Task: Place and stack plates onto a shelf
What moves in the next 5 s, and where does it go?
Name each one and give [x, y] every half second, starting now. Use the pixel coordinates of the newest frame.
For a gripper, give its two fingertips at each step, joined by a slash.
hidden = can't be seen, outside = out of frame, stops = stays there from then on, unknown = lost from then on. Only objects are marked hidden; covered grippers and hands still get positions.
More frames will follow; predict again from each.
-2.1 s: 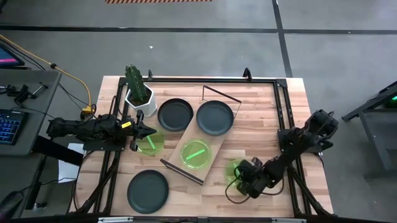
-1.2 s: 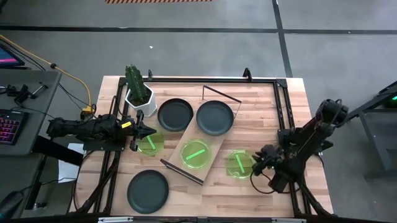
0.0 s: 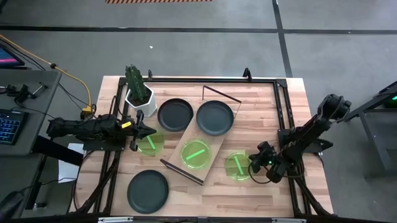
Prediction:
translucent green plate: [239, 166] [240, 173] [230, 160] [210, 144] [196, 150] [196, 151] [195, 151] [195, 153] stops
robot's right gripper: [249, 158]/[249, 157] [251, 165]/[251, 165] [241, 143]/[241, 143] [221, 136]/[221, 136] [207, 139]/[207, 139] [207, 141]/[207, 141] [207, 141]/[207, 141] [206, 144]/[207, 141] [206, 145]/[208, 141] [217, 149]/[218, 144] [236, 148]/[239, 143]

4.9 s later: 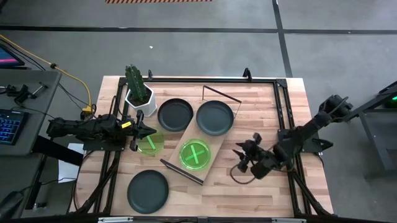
robot's left gripper: [156, 132]/[156, 132] [156, 131]/[156, 132] [156, 131]/[156, 131] [156, 132]/[156, 132] [156, 131]/[156, 131] [156, 124]/[156, 125] [158, 136]/[158, 144] [145, 161]/[145, 168] [145, 158]/[144, 166] [144, 153]/[142, 160] [142, 149]/[141, 156]
robot's right gripper: [233, 149]/[235, 144] [242, 139]/[246, 135] [230, 131]/[231, 125] [230, 128]/[231, 122] [229, 128]/[230, 123] stops

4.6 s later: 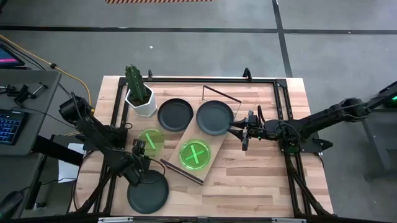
translucent green plate: [150, 142] [150, 142] [150, 141] [146, 138] [151, 129] [170, 117] [191, 120] [197, 138] [195, 151] stops
robot's left gripper: [144, 153]/[142, 159] [142, 149]/[140, 155] [141, 147]/[140, 153] [141, 150]/[141, 150] [146, 143]/[146, 143] [163, 132]/[163, 132] [186, 122]/[186, 122] [183, 148]/[183, 148] [180, 156]/[180, 156] [180, 157]/[180, 157] [181, 159]/[181, 159]

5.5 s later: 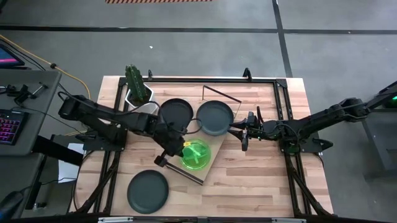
black plate: [176, 115] [176, 115] [176, 115] [176, 115] [176, 115] [176, 115] [176, 115] [176, 115] [176, 115] [174, 111] [181, 106]
robot's left gripper: [183, 156]/[183, 156] [183, 158]/[183, 158] [184, 158]/[183, 158] [185, 155]/[183, 158] [177, 134]/[175, 139] [171, 127]/[170, 131] [168, 126]/[168, 130] [167, 126]/[167, 130] [167, 125]/[167, 129] [167, 124]/[167, 126] [176, 121]/[176, 122]

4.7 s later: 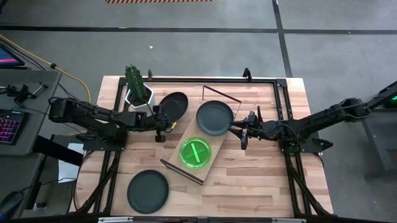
black plate: [172, 108] [187, 105] [203, 110] [211, 115] stops
robot's left gripper: [170, 122]/[170, 123] [180, 120]/[180, 120] [196, 125]/[196, 125] [203, 129]/[203, 129] [204, 130]/[203, 131] [204, 124]/[203, 130] [197, 121]/[197, 128] [176, 140]/[176, 149] [168, 133]/[169, 142] stops

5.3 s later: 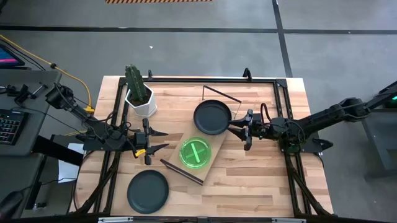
robot's left gripper: [168, 135]/[169, 144] [168, 135]/[169, 144] [168, 135]/[169, 144] [168, 135]/[169, 144] [169, 138]/[169, 146] [169, 138]/[169, 146] [168, 153]/[166, 161] [155, 170]/[153, 177] [148, 167]/[147, 173] [149, 166]/[148, 172] [149, 172]/[148, 177]

